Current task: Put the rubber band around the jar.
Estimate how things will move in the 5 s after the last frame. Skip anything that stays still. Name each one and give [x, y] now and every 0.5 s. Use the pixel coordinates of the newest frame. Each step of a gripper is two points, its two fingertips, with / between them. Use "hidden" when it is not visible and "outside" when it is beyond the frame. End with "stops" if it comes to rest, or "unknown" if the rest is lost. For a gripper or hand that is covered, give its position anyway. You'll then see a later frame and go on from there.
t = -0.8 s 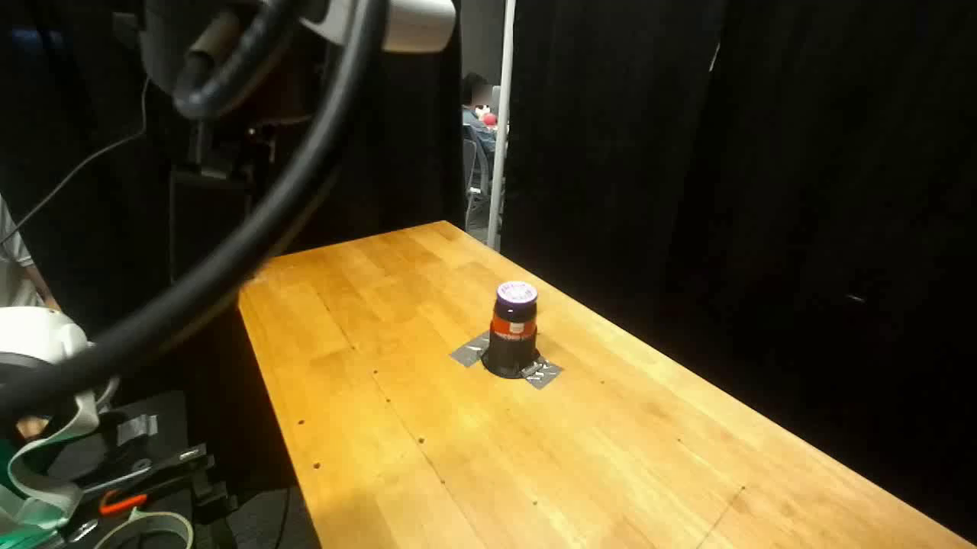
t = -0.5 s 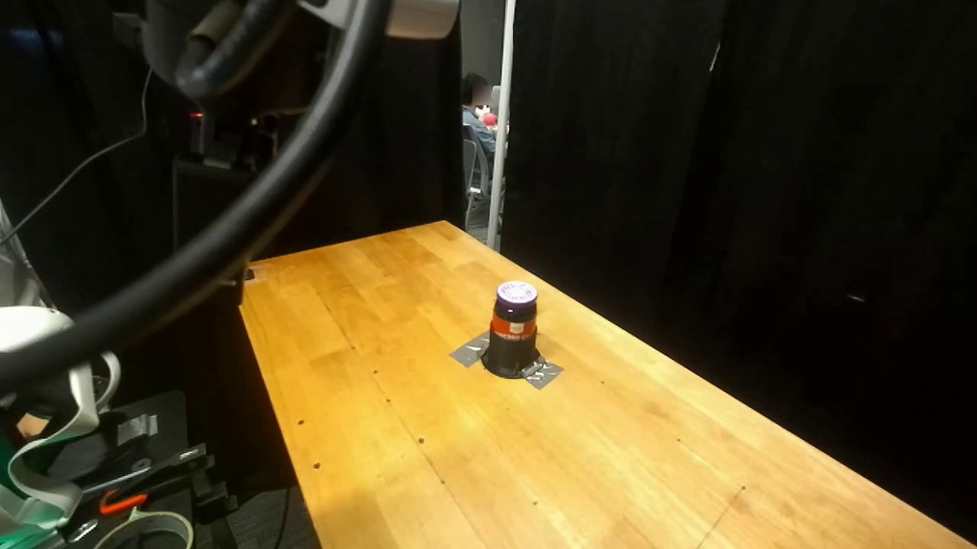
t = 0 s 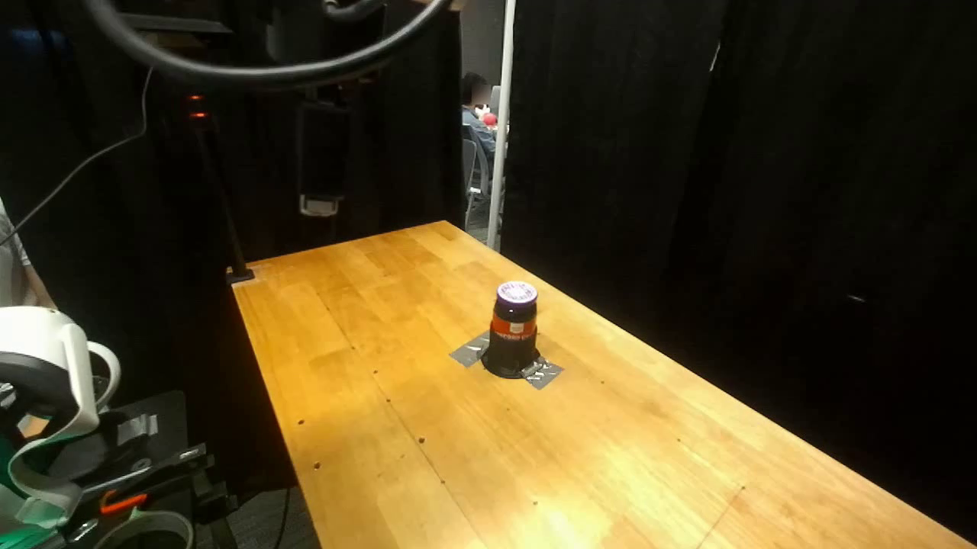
thin rubber band: [319, 207] [415, 226] [511, 246] [521, 275] [524, 289] [528, 297] [529, 302] [531, 307] [512, 310] [504, 315] [503, 317]
gripper: [322, 238]/[321, 195] [461, 218]/[439, 202] [527, 263]/[500, 245] [535, 289]/[509, 268] [540, 301]/[516, 277] [542, 320]/[518, 295] [537, 322]/[513, 296] [552, 325]/[528, 298] [517, 331]/[493, 303] [493, 339]/[470, 311] [478, 338]/[470, 327]

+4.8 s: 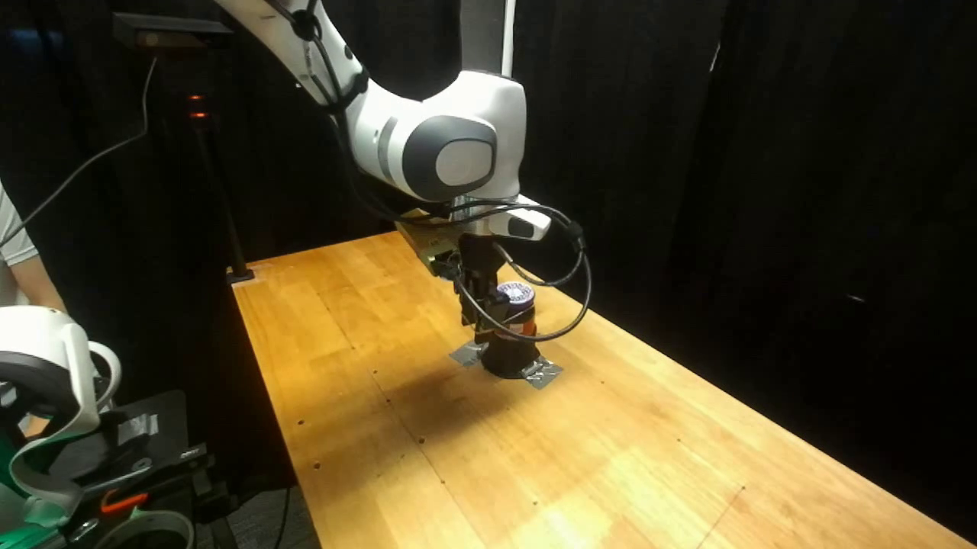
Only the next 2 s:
gripper: [481, 341]/[467, 323] [473, 333]/[471, 331] [478, 319]/[476, 316] [475, 304]/[472, 301] [481, 293]/[479, 290]

